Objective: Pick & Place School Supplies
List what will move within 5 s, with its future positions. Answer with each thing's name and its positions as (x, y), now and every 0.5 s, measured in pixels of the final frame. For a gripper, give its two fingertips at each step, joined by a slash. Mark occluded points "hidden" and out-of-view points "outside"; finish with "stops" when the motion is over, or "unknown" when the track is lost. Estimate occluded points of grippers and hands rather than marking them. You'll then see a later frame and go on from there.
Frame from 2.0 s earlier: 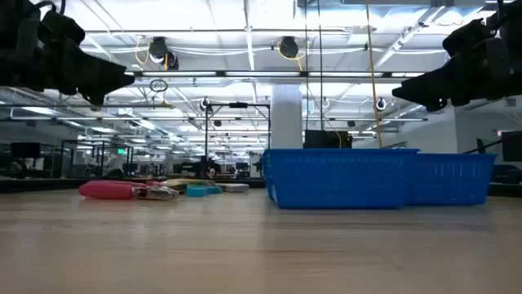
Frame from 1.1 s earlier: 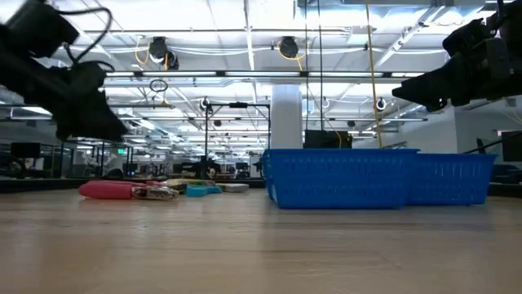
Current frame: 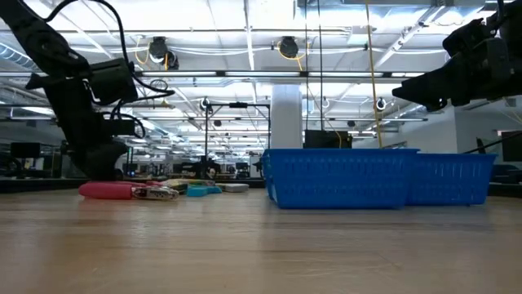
red-handled pliers: (127, 185) (127, 185) (144, 147) (204, 56) (230, 60) (231, 60) (232, 60) (230, 69) (227, 82) (226, 91) (228, 89)
robot's left gripper: (99, 196)/(105, 199) (99, 200)/(101, 200) (141, 145)/(142, 145) (200, 68)/(201, 66) (225, 77)/(225, 75) (226, 78)/(227, 76) (227, 75)/(228, 73) (228, 75)/(228, 73) (228, 74)/(228, 73) (219, 91)/(219, 95) (226, 77)/(226, 81)
robot's right gripper: (403, 115)/(396, 120) (403, 115)/(396, 120) (403, 115)/(396, 120) (398, 108)/(393, 113) (397, 90)/(393, 102) (391, 82)/(388, 95) (329, 80)/(329, 90) (258, 36)/(261, 54) (237, 35)/(241, 56) (251, 59)/(256, 82) (252, 67)/(258, 89)

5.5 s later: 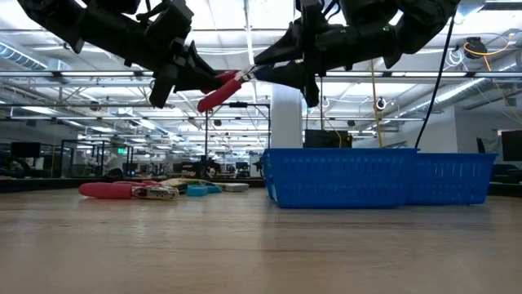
red-handled pliers: (231, 87) (247, 77) (265, 68) (360, 88) (410, 118) (409, 141) (405, 153) (406, 163) (408, 172) (414, 177) (416, 179)
robot's left gripper: (225, 79)/(225, 83) (223, 70)/(224, 76) (217, 59)/(221, 65) (215, 67)/(221, 71) (214, 71)/(222, 72) (214, 72)/(221, 74) (213, 73)/(221, 75) (213, 78)/(220, 80) (213, 78)/(220, 80) (213, 78)/(220, 80) (212, 93)/(217, 92)
robot's right gripper: (253, 70)/(256, 82) (254, 74)/(255, 77) (288, 60)/(288, 62) (388, 73)/(387, 74) (428, 97)/(427, 96) (423, 122)/(421, 121) (413, 127)/(412, 126) (420, 140)/(418, 138) (435, 153)/(424, 146) (454, 149)/(438, 146) (394, 51)/(385, 63)

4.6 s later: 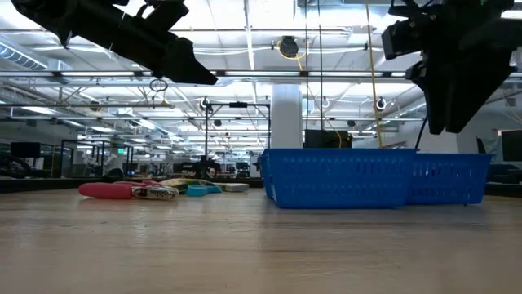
red-handled pliers: (128, 190) (128, 190) (128, 190) (128, 190) (128, 190) (128, 190) (127, 190) (159, 142) (201, 91) (235, 61) (240, 64)
robot's left gripper: (213, 78)/(220, 80) (203, 117)/(206, 114) (131, 171)/(123, 168) (107, 182)/(95, 184) (109, 182)/(98, 185) (106, 201)/(95, 206) (94, 205)/(91, 206) (131, 150)/(129, 149) (212, 77)/(210, 74) (228, 63)/(227, 56) (226, 61)/(225, 53)
robot's right gripper: (450, 144)/(436, 142) (382, 12)/(373, 27) (379, 1)/(375, 11) (398, 19)/(393, 30) (409, 21)/(402, 32) (409, 25)/(402, 35) (409, 26)/(402, 36) (408, 27)/(402, 37) (384, 52)/(383, 53) (354, 66)/(355, 63) (295, 50)/(294, 48)

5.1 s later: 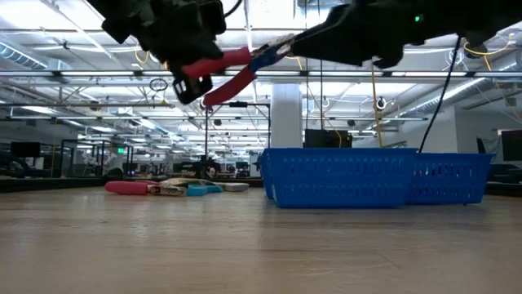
red-handled pliers: (239, 66) (239, 72) (239, 71) (240, 71) (241, 68) (257, 65) (324, 69) (380, 85) (401, 115) (413, 141) (412, 151)
robot's left gripper: (221, 65)/(219, 58) (221, 72)/(219, 65) (223, 71)/(221, 64) (222, 70)/(220, 62) (220, 67)/(217, 58) (234, 64)/(221, 19) (232, 33)/outside (230, 49)/(226, 17) (229, 52)/(227, 21) stops
robot's right gripper: (287, 59)/(287, 54) (281, 59)/(278, 56) (280, 66)/(278, 62) (279, 62)/(277, 60) (278, 50)/(277, 50) (286, 40)/(285, 40) (358, 44)/(357, 43) (403, 64)/(401, 63) (423, 95)/(420, 94) (427, 121)/(425, 119) (427, 137)/(423, 134)

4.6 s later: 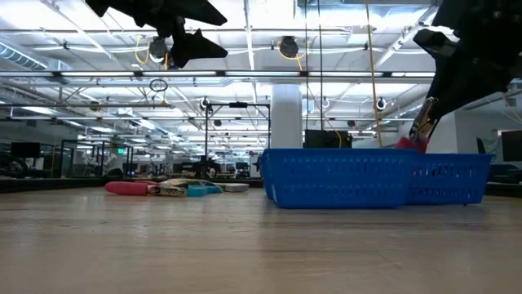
red-handled pliers: (413, 146) (412, 153) (418, 160) (427, 163) (427, 163) (416, 165) stops
robot's left gripper: (228, 54)/(226, 22) (227, 56)/(225, 25) (226, 57)/(224, 26) (223, 62)/(222, 32) (219, 69)/(220, 41) (219, 66)/(219, 37) (163, 120)/(161, 105) (113, 168)/(110, 169) (129, 171)/(124, 178) (128, 198)/(120, 203) (120, 207)/(111, 209)
robot's right gripper: (427, 126)/(424, 124) (428, 138)/(420, 132) (439, 114)/(425, 113) (467, 63)/(451, 75) (472, 144)/(466, 145) (446, 150)/(445, 150) outside outside (407, 21)/(406, 35) (407, 33)/(406, 47) (407, 70)/(405, 83)

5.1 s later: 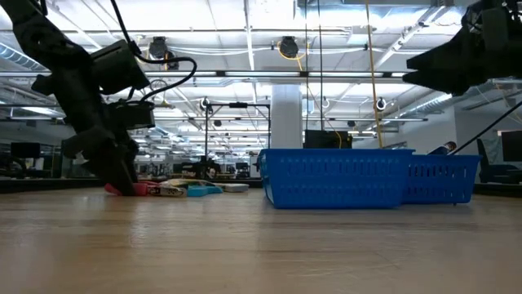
red-handled pliers: (145, 189) (168, 145) (191, 102) (223, 82) (261, 77) (282, 62) (286, 56) (287, 56) (287, 56) (285, 54) (284, 52)
robot's left gripper: (119, 207)/(111, 209) (120, 205)/(119, 206) (182, 119)/(182, 121) (226, 77)/(226, 80) (264, 86)/(265, 90) (273, 69)/(274, 73) (279, 63)/(280, 68) (280, 62)/(281, 67) (281, 62)/(282, 67) (280, 61)/(282, 67) (286, 56)/(298, 53)
robot's right gripper: (407, 70)/(405, 83) (409, 57)/(404, 74) (406, 64)/(402, 80) (384, 54)/(381, 77) (345, 65)/(345, 89) (316, 56)/(319, 85) (312, 52)/(313, 80) (306, 54)/(307, 72) (306, 56)/(306, 67) (306, 59)/(306, 62) (306, 62)/(306, 64)

